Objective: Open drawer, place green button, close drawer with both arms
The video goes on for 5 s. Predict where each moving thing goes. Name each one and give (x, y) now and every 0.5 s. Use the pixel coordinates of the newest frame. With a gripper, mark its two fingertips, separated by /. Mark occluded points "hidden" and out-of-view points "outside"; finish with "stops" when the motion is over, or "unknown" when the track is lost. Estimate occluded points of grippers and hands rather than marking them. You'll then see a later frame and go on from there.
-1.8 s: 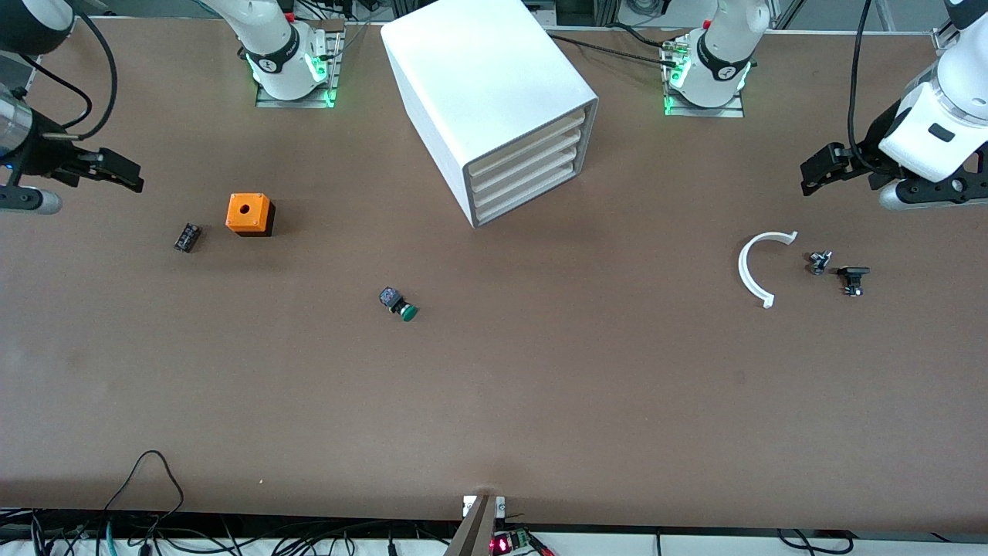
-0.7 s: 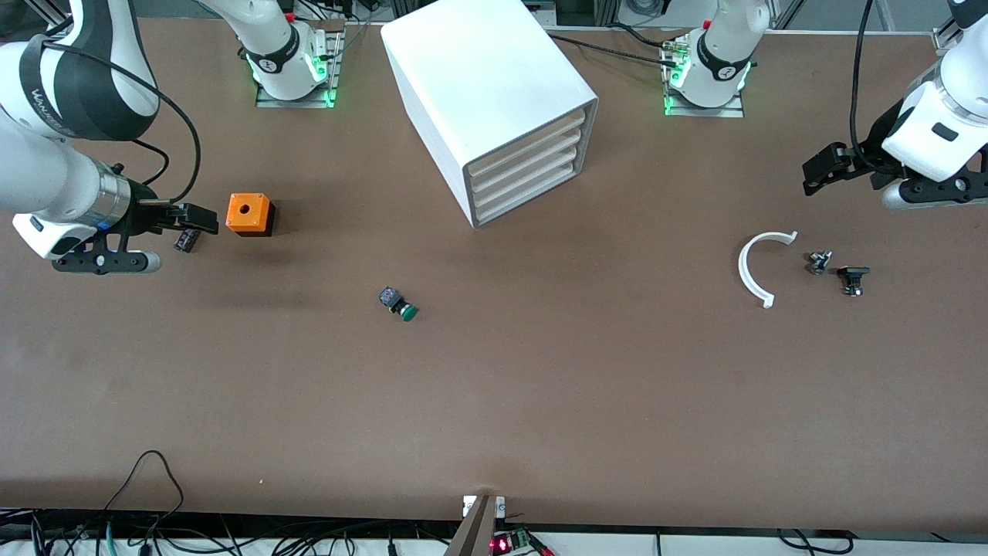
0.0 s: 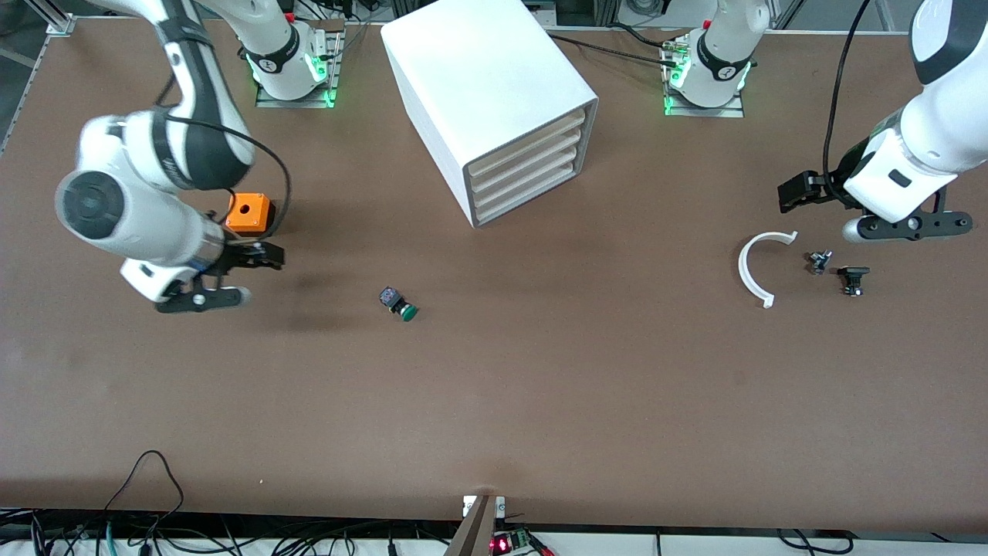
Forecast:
green push button: (398, 304) (398, 304) (398, 304) (398, 304) (398, 304) (398, 304) (398, 304) (407, 312) (429, 313) (500, 271) (529, 241)
white drawer: (508, 158) (508, 158) (508, 158) (508, 158) (508, 158) (521, 174) (535, 192) (541, 200) stops
robot's left gripper: (783, 207)/(842, 204) (703, 222)/(746, 223) (616, 210)/(641, 217) (562, 184)/(583, 193) (541, 170)/(562, 178) (538, 163)/(549, 167) (562, 199)/(569, 201) (586, 225)/(599, 230) (679, 266)/(701, 274) (796, 216)/(839, 237) (851, 184)/(912, 200)
robot's right gripper: (226, 269)/(274, 264) (301, 286)/(344, 275) (342, 291)/(383, 276) (365, 295)/(401, 274) (374, 306)/(409, 284) (376, 307)/(410, 286) (383, 305)/(401, 294) (379, 317)/(396, 307) (414, 315)/(429, 301) (487, 281)/(494, 263) (525, 252)/(524, 234)

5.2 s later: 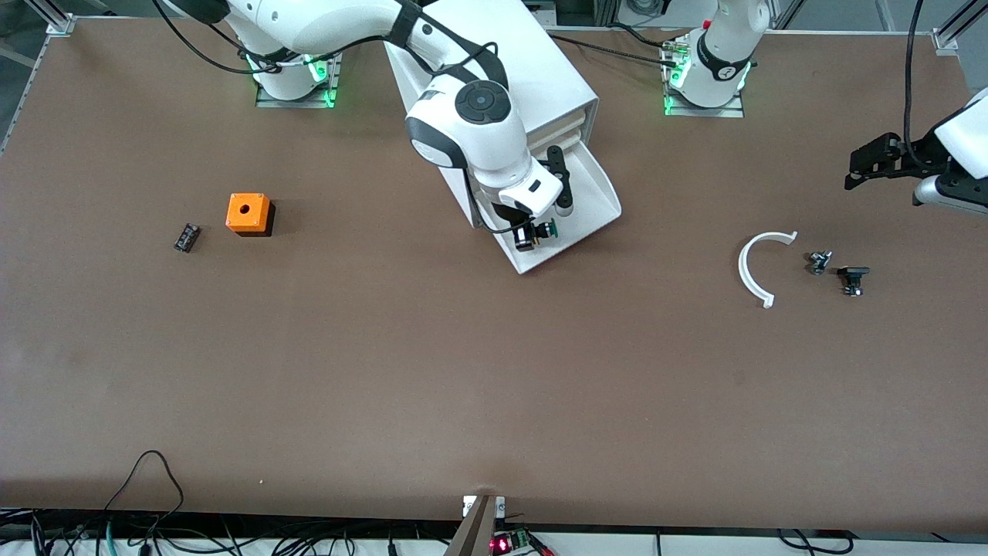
green push button: (539, 232) (541, 224) (544, 220) (545, 218) (545, 218) (545, 218) (545, 218) (545, 218) (545, 217) (517, 178) (514, 173)
white drawer: (543, 204) (543, 204) (543, 204) (543, 204) (543, 204) (543, 204) (543, 204) (543, 204) (543, 203) (511, 162) (508, 158)
robot's left gripper: (849, 185)/(911, 199) (848, 186)/(911, 199) (849, 187)/(913, 200) (849, 187)/(913, 200) (852, 210)/(915, 222) (761, 259)/(816, 261) (654, 290)/(697, 284) (592, 290)/(629, 279) (563, 256)/(597, 243) (531, 210)/(566, 197) (531, 202)/(566, 189)
robot's right gripper: (527, 250)/(525, 232) (534, 236)/(529, 220) (540, 225)/(534, 210) (540, 234)/(532, 199) (515, 250)/(526, 207) (394, 277)/(434, 240) (303, 269)/(358, 267) (152, 248)/(213, 263) (57, 220)/(120, 232) (63, 188)/(125, 195) (74, 185)/(134, 190)

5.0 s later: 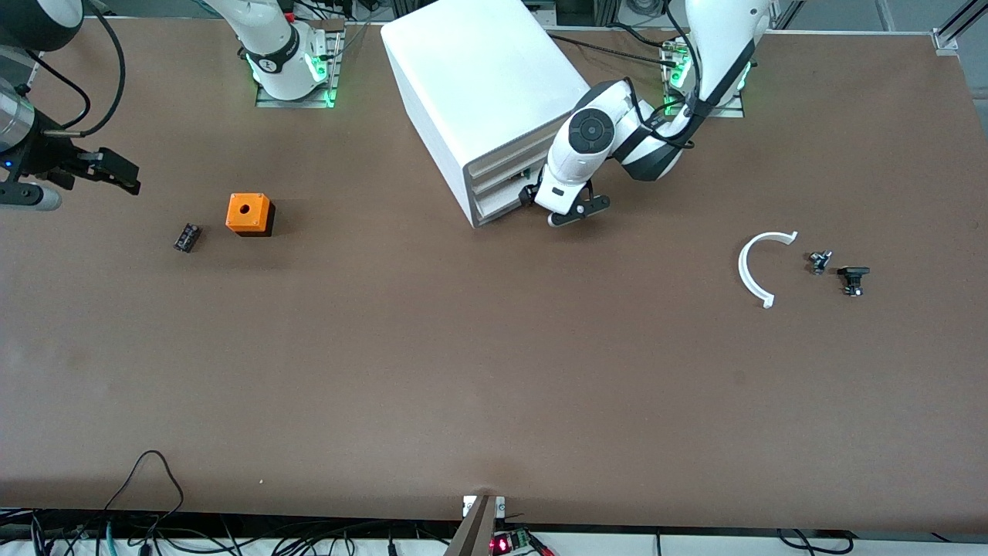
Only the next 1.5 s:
robot's left gripper: (531, 202)/(566, 189) (559, 240)/(595, 225) (677, 267)/(720, 249) (797, 207)/(855, 197)

